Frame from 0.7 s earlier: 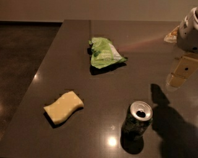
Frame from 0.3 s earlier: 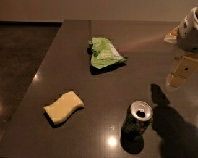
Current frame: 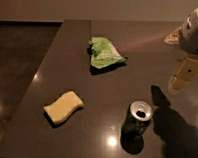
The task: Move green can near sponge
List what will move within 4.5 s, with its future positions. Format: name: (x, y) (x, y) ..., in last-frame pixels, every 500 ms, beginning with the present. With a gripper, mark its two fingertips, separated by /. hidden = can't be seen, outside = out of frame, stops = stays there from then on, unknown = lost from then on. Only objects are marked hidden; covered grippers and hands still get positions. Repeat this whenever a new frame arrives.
green can: (137, 120) (137, 120) (137, 120) (137, 120) (137, 120) (136, 119) (125, 110) (108, 104) (95, 101) (88, 101)
robot gripper: (165, 41)/(171, 91) (161, 49)/(175, 104) (150, 61)/(170, 121) (137, 75)/(162, 137) (128, 89)/(149, 142) (122, 101)/(136, 139) (113, 97)/(120, 123) (97, 91)/(103, 116) (84, 89)/(90, 113) (76, 89)/(81, 112)

